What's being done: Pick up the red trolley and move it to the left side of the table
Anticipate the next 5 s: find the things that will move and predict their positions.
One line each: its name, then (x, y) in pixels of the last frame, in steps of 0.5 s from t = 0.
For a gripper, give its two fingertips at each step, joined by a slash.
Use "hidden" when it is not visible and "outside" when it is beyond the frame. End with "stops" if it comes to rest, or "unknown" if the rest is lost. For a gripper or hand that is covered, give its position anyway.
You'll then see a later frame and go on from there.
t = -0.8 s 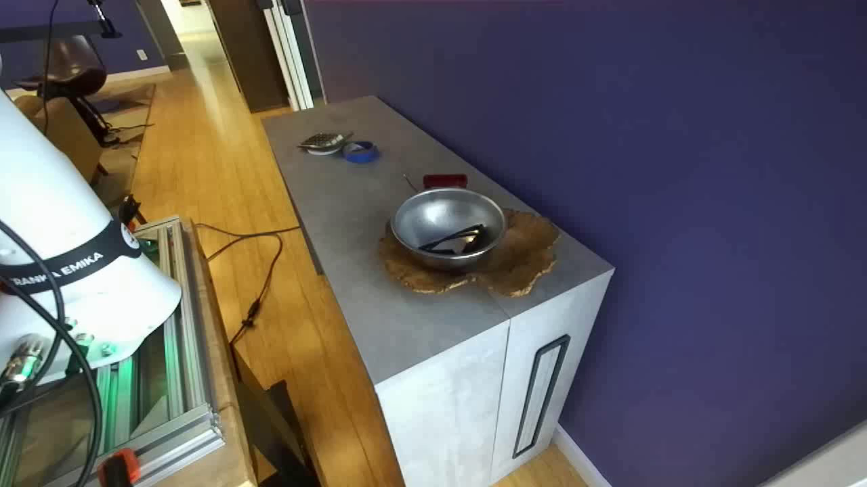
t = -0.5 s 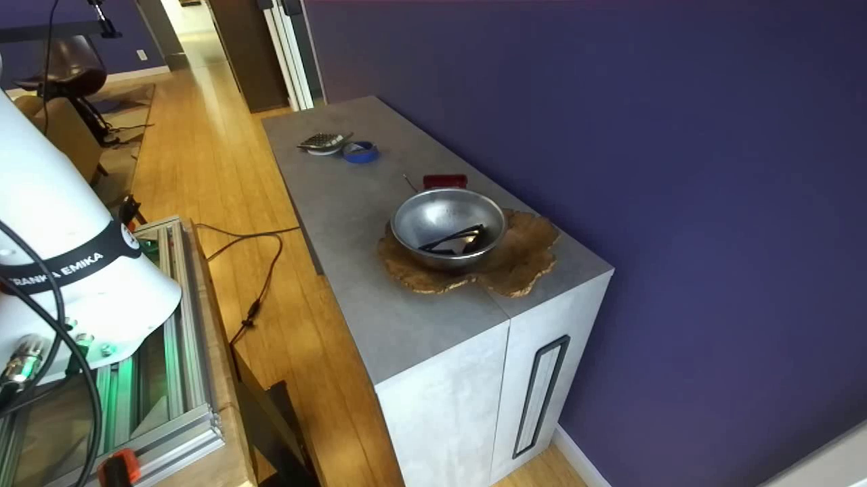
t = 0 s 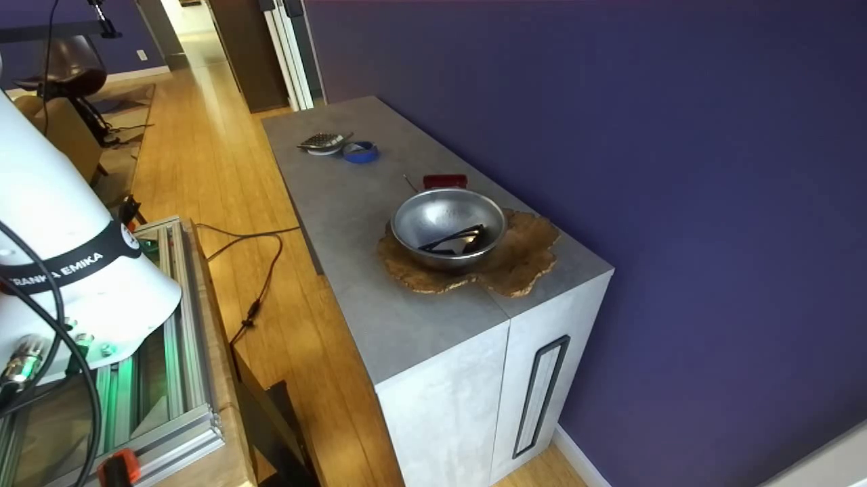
red toy trolley: (444, 185) (444, 185) (444, 185) (444, 185) (444, 185) (444, 185) (444, 185) (443, 183) (440, 178) (434, 169) (418, 149)
gripper: (299, 15)/(274, 10) (381, 56)/(356, 46) (427, 111)/(408, 92) (430, 151)/(413, 129) (428, 161)/(414, 139) (430, 190)/(421, 172) (439, 191)/(434, 175) (440, 191)/(439, 186) (440, 190)/(440, 189) (433, 170)/(432, 169) (400, 130)/(399, 129)

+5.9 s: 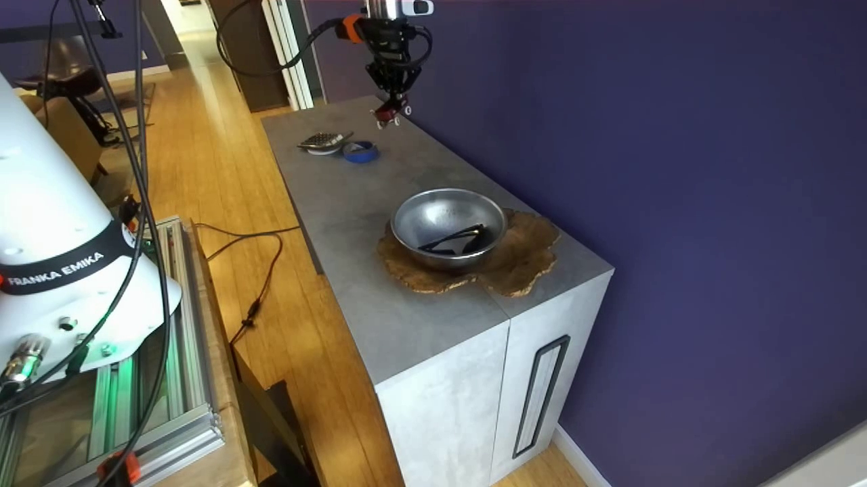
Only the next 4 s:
red toy trolley: (390, 114) (385, 98) (379, 82) (375, 85) (375, 103) (382, 117) (384, 126) (382, 131) (385, 135)
gripper: (399, 110)/(397, 110) (396, 86)/(394, 87) (388, 76)/(387, 76) (384, 80)/(383, 81) (384, 97)/(383, 97) (395, 114)/(394, 114) (394, 122)/(393, 123) (393, 123)/(385, 124) (389, 114)/(366, 117)

